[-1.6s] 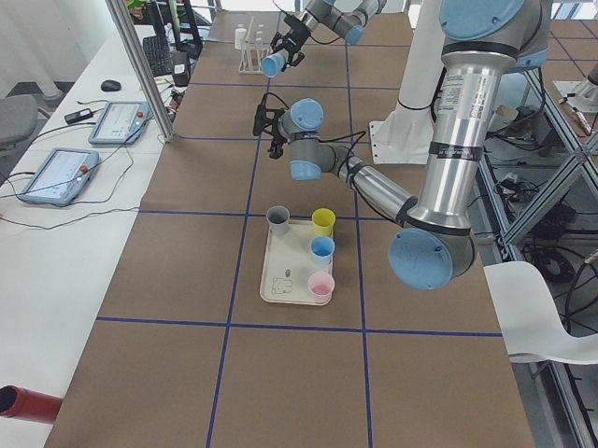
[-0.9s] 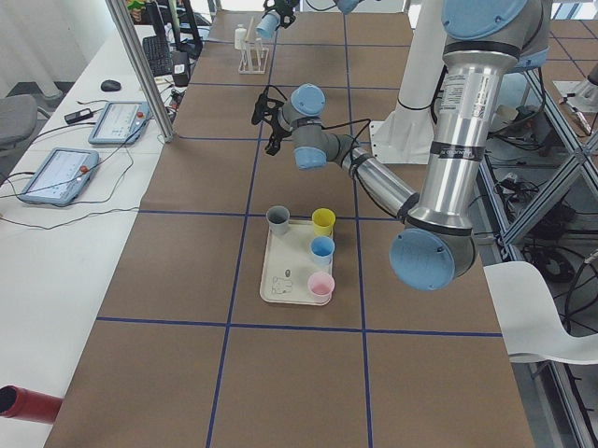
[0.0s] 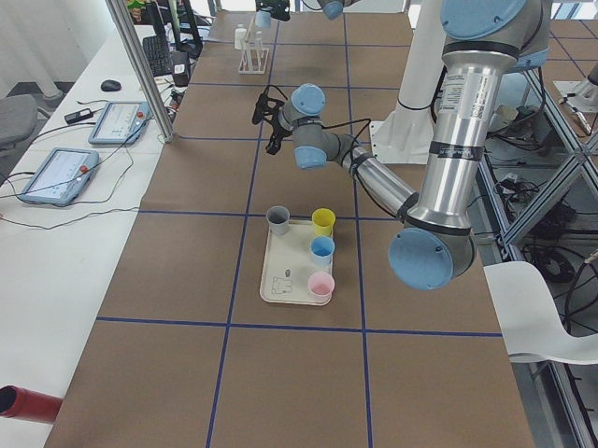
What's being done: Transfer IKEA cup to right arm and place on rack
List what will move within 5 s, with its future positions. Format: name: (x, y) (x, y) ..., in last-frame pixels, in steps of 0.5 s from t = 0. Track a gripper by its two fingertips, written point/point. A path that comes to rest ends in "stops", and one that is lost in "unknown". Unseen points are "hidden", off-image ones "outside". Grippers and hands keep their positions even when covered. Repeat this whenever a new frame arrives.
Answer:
light blue cup: (263, 18) (262, 18) (261, 19) (258, 21) (256, 24) (255, 26) (255, 27) (256, 29) (257, 31) (257, 34) (257, 38)
robot's right gripper: (270, 13)/(258, 10) (268, 11)/(257, 10) (266, 14)/(255, 14) (263, 17)/(252, 17) (261, 19)/(250, 18) (261, 18)/(250, 18) (263, 19)/(251, 18) (264, 20)/(252, 19) (264, 23)/(253, 22) stops

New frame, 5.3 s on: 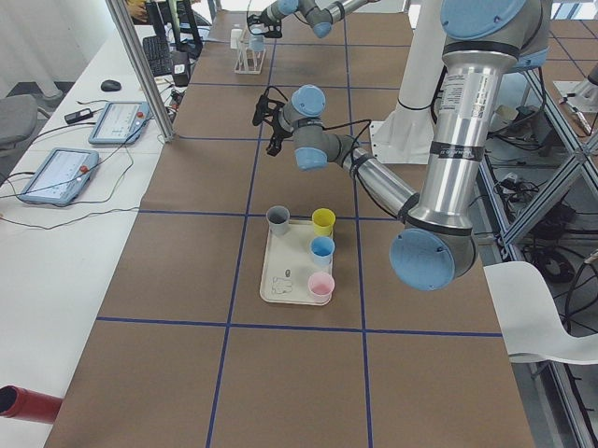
grey cup: (278, 220) (278, 220) (278, 220) (278, 220) (278, 220) (277, 219) (276, 217) (275, 216) (277, 176) (280, 131) (283, 86)
robot's left gripper: (269, 149)/(276, 126) (270, 154)/(278, 130) (264, 180)/(276, 159) (254, 206)/(266, 185) (256, 219)/(268, 199) (262, 230)/(273, 210) (268, 227)/(272, 220) (271, 221)/(271, 220) (272, 209)/(273, 209) (275, 164)/(275, 164) (285, 98)/(285, 97)
robot's right gripper: (266, 25)/(252, 25) (266, 27)/(251, 24) (275, 42)/(259, 31) (287, 66)/(275, 52) (289, 72)/(277, 59) (289, 72)/(277, 59) (289, 73)/(277, 59) (289, 73)/(277, 59) (289, 74)/(277, 61) (290, 77)/(277, 63) (300, 92)/(283, 81)

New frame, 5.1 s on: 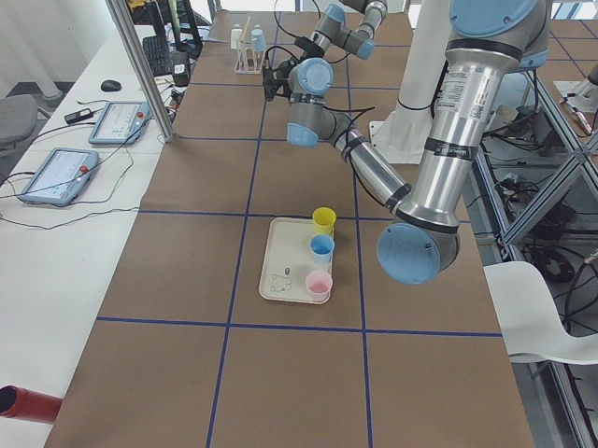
grey cup: (284, 75) (290, 77) (296, 79) stops
robot's left gripper: (287, 88)/(286, 87) (291, 82)/(291, 81) (294, 88)/(293, 88) (293, 92)/(293, 92) (295, 93)/(295, 93) (298, 93)/(298, 92) (301, 95)/(301, 95) (302, 96)/(302, 96) (302, 96)/(302, 96) (302, 100)/(301, 90) (297, 112)/(297, 87)
robot's right gripper: (304, 95)/(286, 85) (315, 97)/(296, 87) (317, 95)/(297, 86) (317, 94)/(298, 85) (317, 94)/(297, 85) (316, 95)/(297, 85) (317, 94)/(298, 84) (317, 94)/(299, 84) (313, 93)/(299, 86) (310, 92)/(296, 83) (309, 90)/(295, 82)

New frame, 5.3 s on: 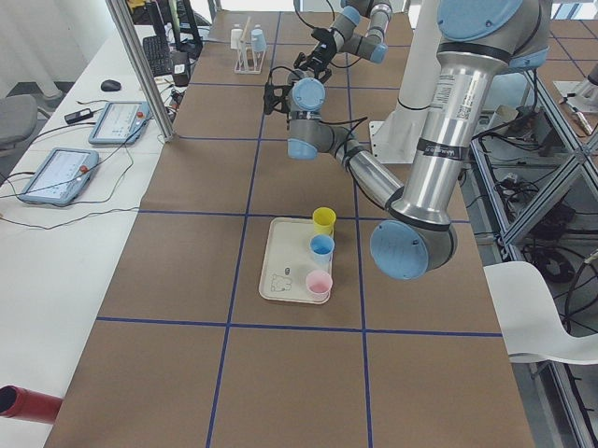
grey cup: (297, 79) (281, 72) (273, 51) (266, 27) (262, 22) (260, 28) (259, 30) (258, 32) (256, 34) (255, 36) (254, 38)
robot's left gripper: (289, 120)/(291, 93) (282, 138)/(287, 112) (282, 140)/(287, 113) stops
robot's right gripper: (307, 89)/(294, 81) (289, 82)/(278, 72) (275, 59)/(264, 48) (271, 26)/(259, 16) (274, 16)/(262, 10) (274, 24)/(262, 21) (269, 27)/(258, 24) (267, 25)/(256, 21) (265, 27)/(253, 24) (261, 28)/(250, 25) (261, 30)/(249, 29)

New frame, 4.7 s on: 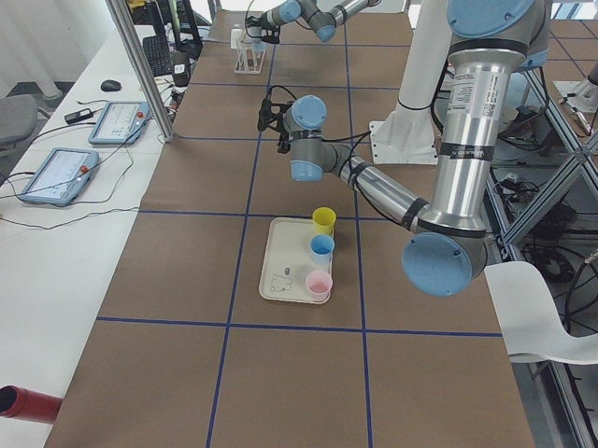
robot's left gripper: (280, 144)/(285, 117) (280, 144)/(285, 117) (280, 144)/(285, 117) (280, 143)/(285, 117) (279, 149)/(286, 123) (271, 188)/(285, 165) (275, 234)/(291, 213) (288, 289)/(304, 266) (300, 311)/(314, 286) (303, 308)/(317, 283) (303, 306)/(318, 282)
robot's right gripper: (261, 28)/(250, 26) (260, 32)/(248, 30) (259, 32)/(248, 30) (259, 32)/(247, 30) (254, 34)/(242, 30) (262, 53)/(249, 41) (275, 66)/(263, 50) (283, 76)/(273, 61) (286, 79)/(276, 64) stops

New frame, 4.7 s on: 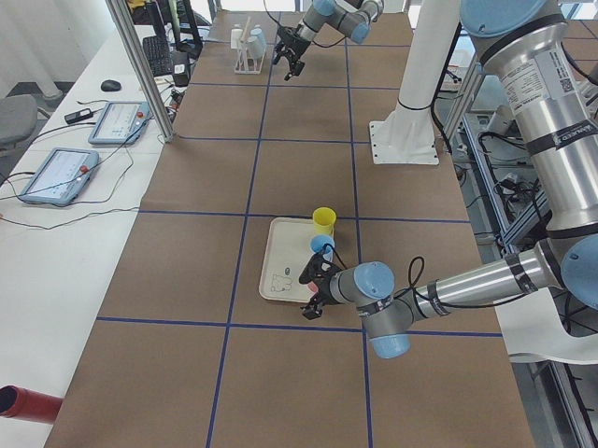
pink cup: (319, 285) (318, 285) (318, 283) (317, 277) (317, 270) (302, 215) (287, 160) (280, 116) (283, 84) (288, 76) (293, 75)
robot's left gripper: (303, 307)/(318, 282) (304, 303)/(315, 284) (309, 293)/(311, 290) (314, 288)/(315, 287) (310, 276)/(310, 276) (292, 245)/(292, 245) (283, 175)/(283, 174) (281, 114)/(281, 113) (288, 91)/(288, 91) (291, 87)/(291, 87) (298, 86)/(298, 86)
robot's right gripper: (287, 80)/(276, 65) (287, 80)/(276, 65) (287, 80)/(276, 65) (287, 80)/(276, 65) (287, 80)/(276, 66) (289, 82)/(278, 69) (296, 89)/(282, 77) (305, 92)/(289, 80) (310, 92)/(293, 79) stops

